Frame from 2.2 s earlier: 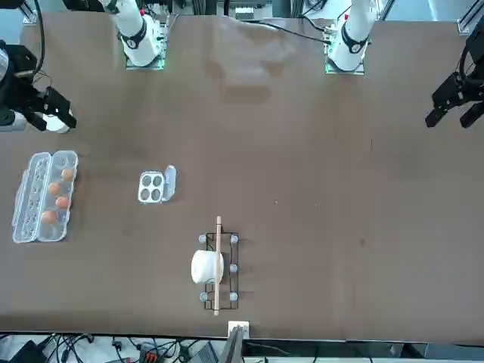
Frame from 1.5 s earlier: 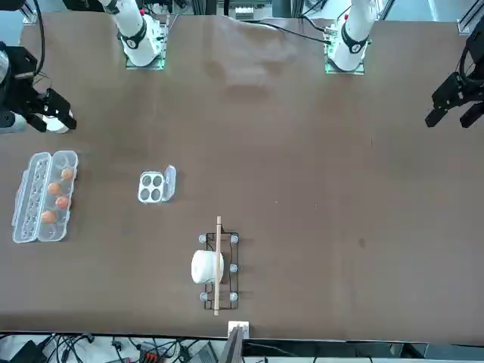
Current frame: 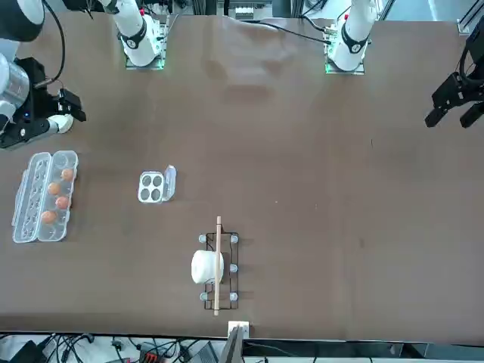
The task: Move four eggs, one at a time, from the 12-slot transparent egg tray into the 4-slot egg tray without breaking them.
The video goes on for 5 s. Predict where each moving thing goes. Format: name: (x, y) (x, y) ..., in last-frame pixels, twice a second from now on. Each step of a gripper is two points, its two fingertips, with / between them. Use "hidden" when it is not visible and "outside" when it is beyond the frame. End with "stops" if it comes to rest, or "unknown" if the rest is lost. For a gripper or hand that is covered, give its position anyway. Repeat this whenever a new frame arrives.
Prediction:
left gripper: (84, 119)/(57, 127) (77, 128)/(54, 141) (69, 136)/(51, 156) (62, 145)/(48, 170) (61, 157)/(49, 183) (65, 162)/(56, 186) (67, 163)/(60, 188) (66, 163)/(60, 188) (68, 163)/(63, 187) (70, 164)/(65, 186) (71, 165)/(67, 185)

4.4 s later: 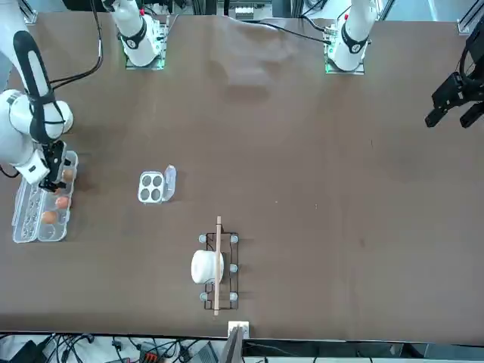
brown egg: (67, 175) (67, 175) (67, 175) (69, 172) (70, 168) (72, 164) hidden hidden hidden hidden hidden
left gripper: (70, 163)/(65, 187) (71, 165)/(67, 185) (72, 166)/(68, 184) (73, 163)/(69, 181) (75, 159)/(68, 176) (77, 155)/(68, 172) (100, 158)/(91, 174) (130, 162)/(122, 178) (160, 166)/(154, 181) (162, 168)/(155, 183) (163, 169)/(156, 184)

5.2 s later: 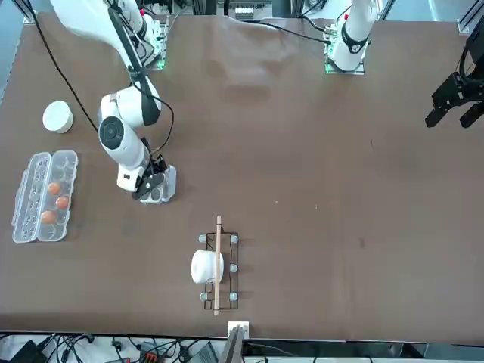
left gripper: (164, 170)/(157, 185) (165, 167)/(154, 186) (138, 170)/(124, 191) (101, 175)/(84, 197) (76, 185)/(64, 210) (70, 188)/(61, 214) (64, 191)/(58, 217) (66, 192)/(60, 218) (68, 193)/(64, 215) (68, 193)/(64, 212) (66, 190)/(62, 208)

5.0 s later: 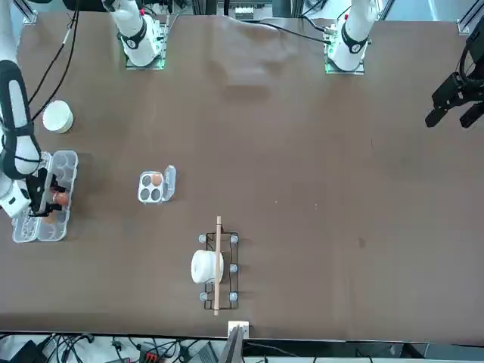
brown egg: (60, 199) (46, 188) (60, 181) (93, 179) (121, 179) (138, 185) (150, 189) (152, 191) stops
left gripper: (66, 190)/(62, 208) (53, 178)/(47, 198) (67, 172)/(59, 191) (100, 172)/(90, 188) (129, 173)/(118, 187) (147, 179)/(136, 193) (158, 184)/(148, 197) (161, 185)/(150, 198) stops

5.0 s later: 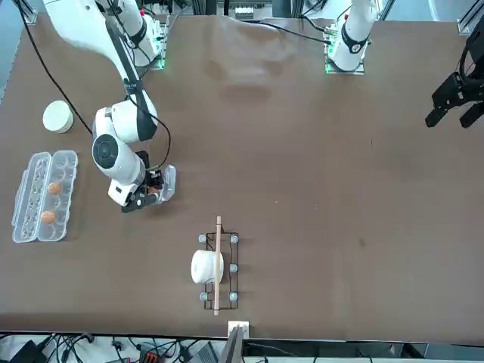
left gripper: (162, 186)/(152, 199) (161, 186)/(152, 199) (163, 184)/(150, 200) (155, 185)/(141, 201) (120, 178)/(103, 197) (83, 170)/(68, 194) (57, 167)/(47, 192) (58, 171)/(49, 195) (59, 175)/(51, 198) (59, 178)/(52, 199) (59, 179)/(53, 198)

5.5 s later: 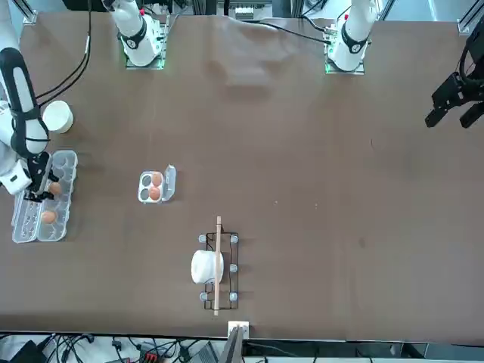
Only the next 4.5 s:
brown egg: (54, 188) (54, 186) (50, 184) (51, 173) (77, 172) (115, 176) (132, 178) (142, 179) (144, 179) (146, 179)
left gripper: (58, 180)/(54, 197) (56, 177)/(52, 195) (52, 175)/(48, 193) (54, 163)/(48, 184) (81, 162)/(73, 180) (122, 167)/(110, 184) (138, 170)/(127, 185) (148, 171)/(136, 186) stops

